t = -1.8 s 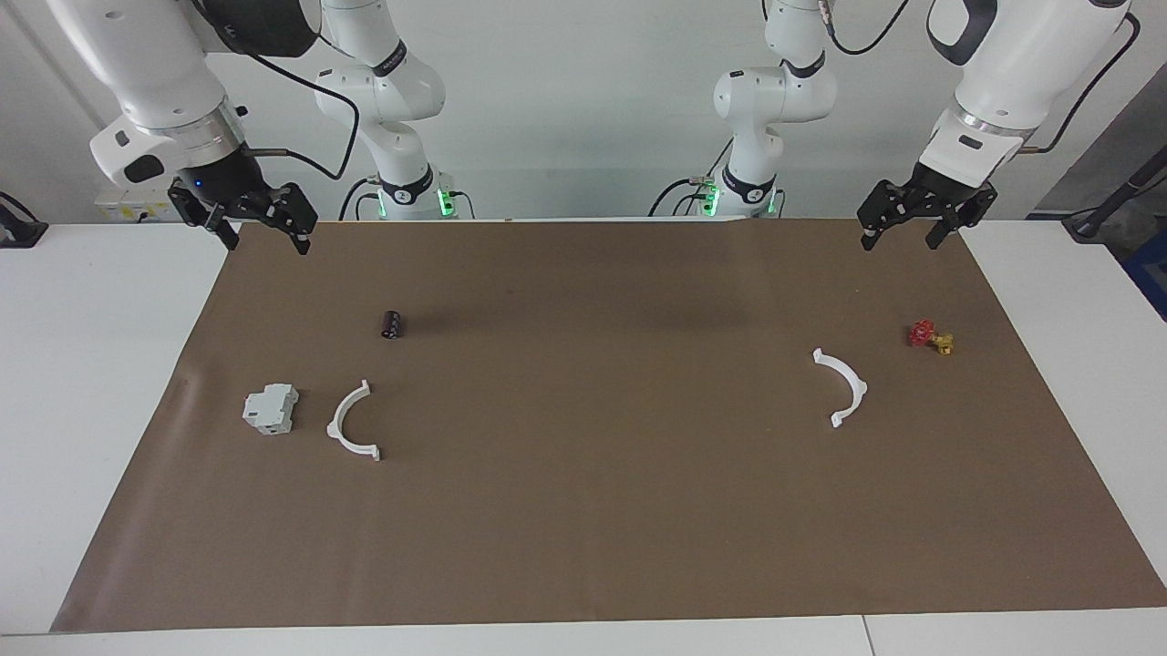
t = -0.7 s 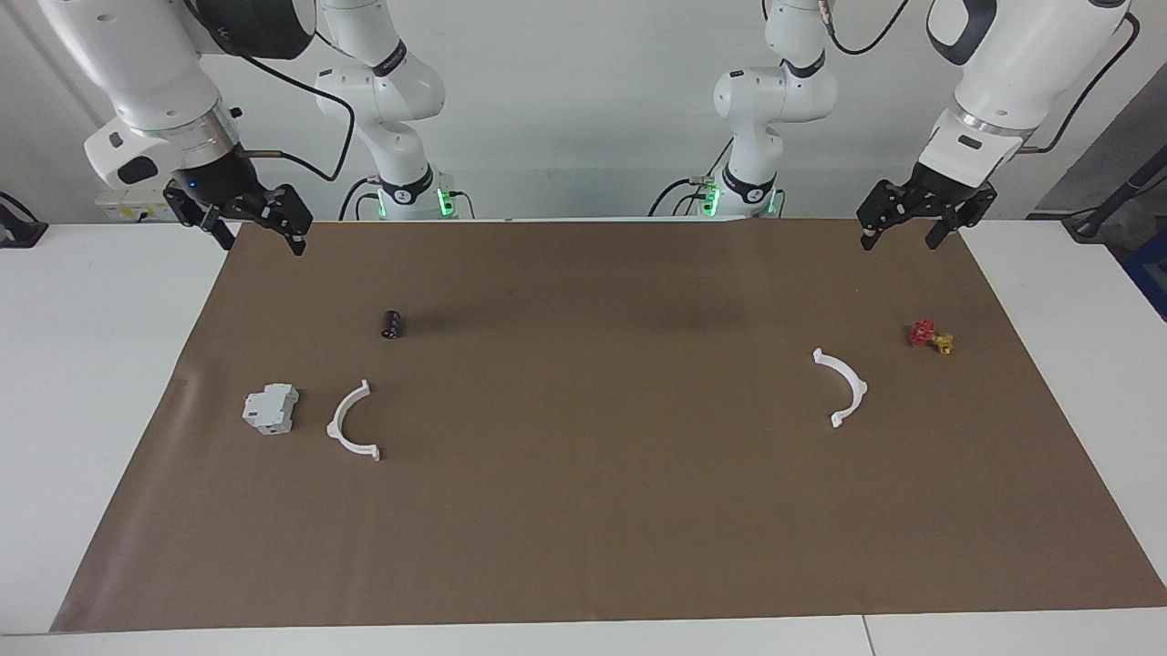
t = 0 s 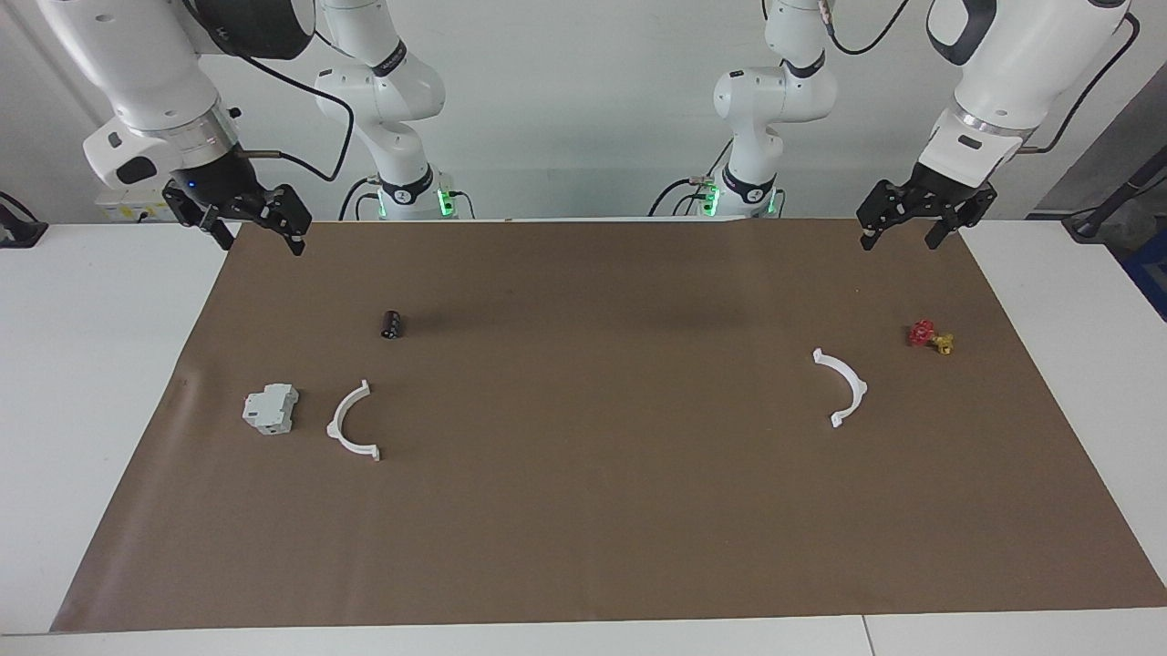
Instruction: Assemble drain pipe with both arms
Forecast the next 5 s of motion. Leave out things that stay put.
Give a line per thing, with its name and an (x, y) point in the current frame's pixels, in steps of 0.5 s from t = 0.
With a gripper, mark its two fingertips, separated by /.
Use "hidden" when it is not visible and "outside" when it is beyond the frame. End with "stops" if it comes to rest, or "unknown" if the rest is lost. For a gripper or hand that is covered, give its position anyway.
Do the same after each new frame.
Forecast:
white half-ring pipe clamp: (350, 421) (350, 421) (350, 421) (350, 421) (353, 421) (396, 417) (492, 403) (546, 392) (556, 394) stops
robot's right gripper: (243, 274)/(308, 277) (273, 380)/(332, 366) (297, 429)/(349, 411) (311, 440)/(353, 423) (327, 440)/(340, 434) (362, 433)/(374, 429) (476, 409)/(488, 406) (528, 405)/(538, 402) (536, 404)/(546, 402) (527, 406)/(549, 401) (408, 382)/(466, 382)

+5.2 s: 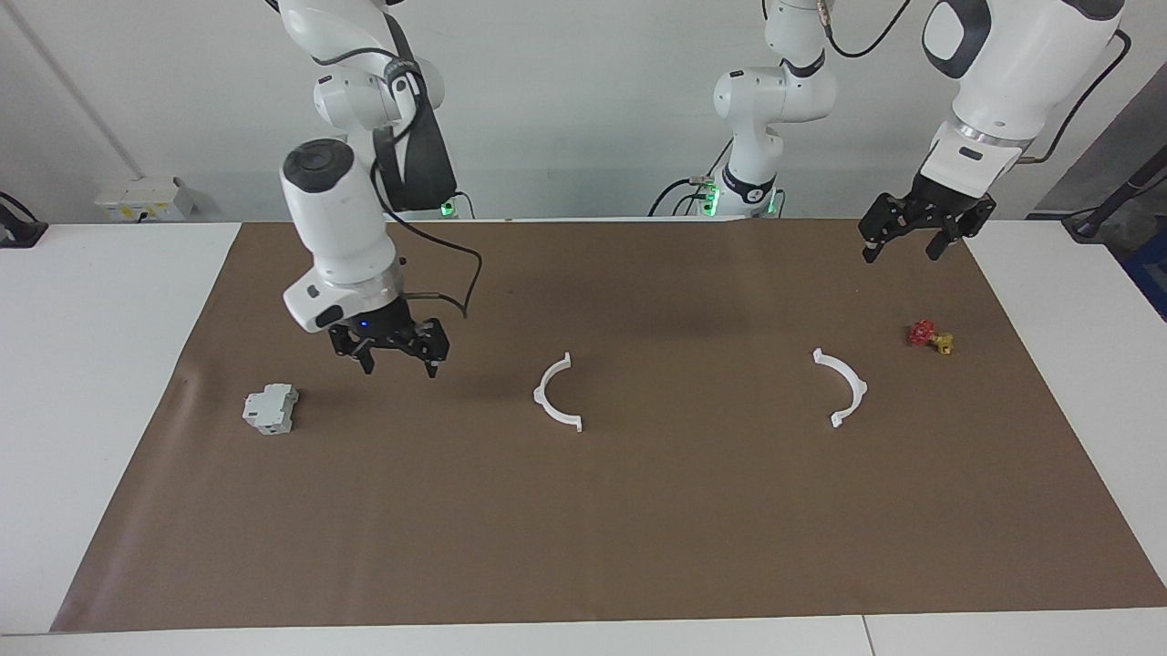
white half-ring pipe clamp: (844, 386) (844, 386) (844, 386) (844, 386) (844, 386) (844, 386) (844, 386) (829, 391) (784, 395) (708, 385) (643, 392)
robot's left gripper: (872, 266)/(930, 262) (855, 326)/(906, 319) (840, 360)/(881, 346) (832, 374)/(872, 359) (839, 376)/(876, 361) (830, 382)/(867, 367) (832, 384)/(864, 371) (840, 381)/(845, 380) (813, 388)/(816, 387) (709, 375)/(712, 373) (635, 384)/(638, 382)
robot's right gripper: (354, 363)/(413, 368) (254, 312)/(313, 320) (228, 239)/(293, 241) (230, 241)/(296, 243) stops

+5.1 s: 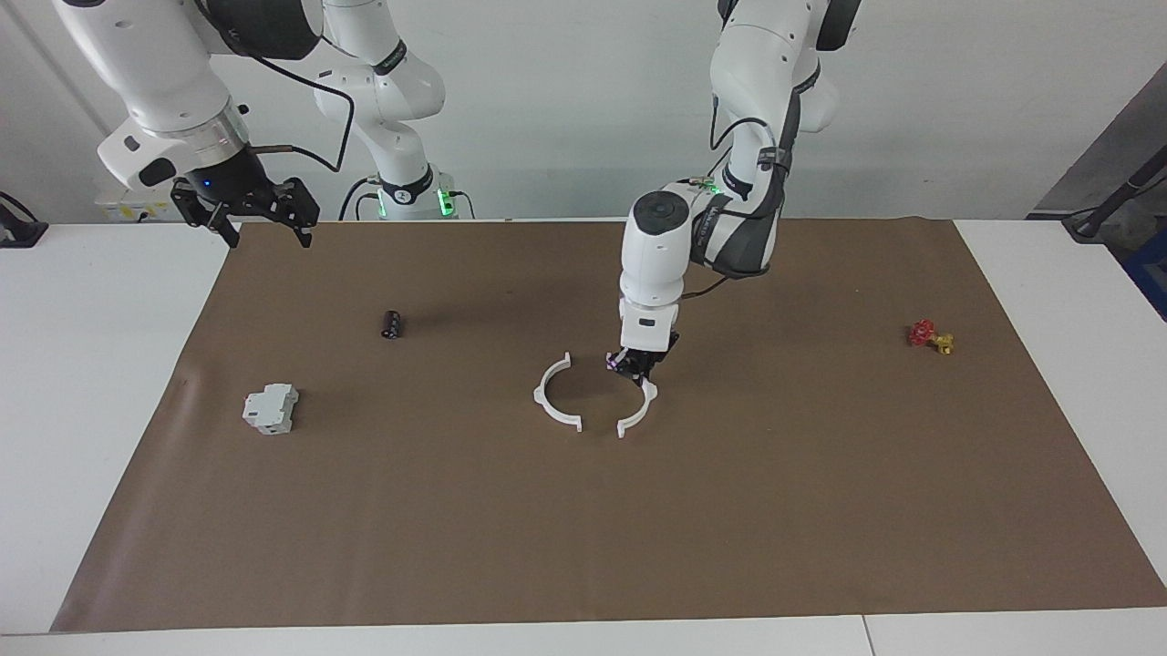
white half-ring pipe clamp: (636, 394) (615, 393) (598, 384) stops
robot's left gripper: (629, 384)/(632, 382) (612, 379)/(615, 378) (601, 370)/(604, 369) (601, 375)/(604, 373) stops

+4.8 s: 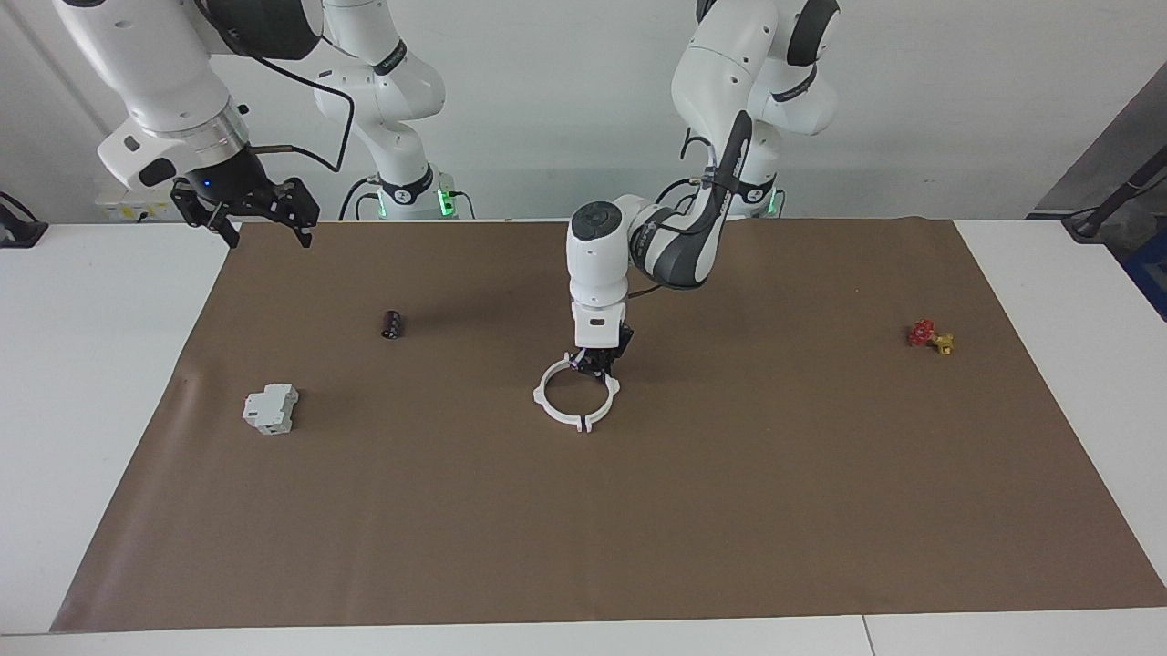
robot's left gripper: (599, 380)/(602, 378) (598, 380)/(600, 378) (596, 380)/(600, 377) (582, 387)/(614, 364) (589, 384)/(625, 357) (651, 362)/(691, 333) (807, 297)/(859, 279) (926, 224)/(981, 216) (888, 230)/(945, 223) (881, 254)/(937, 249) (880, 255)/(939, 252)

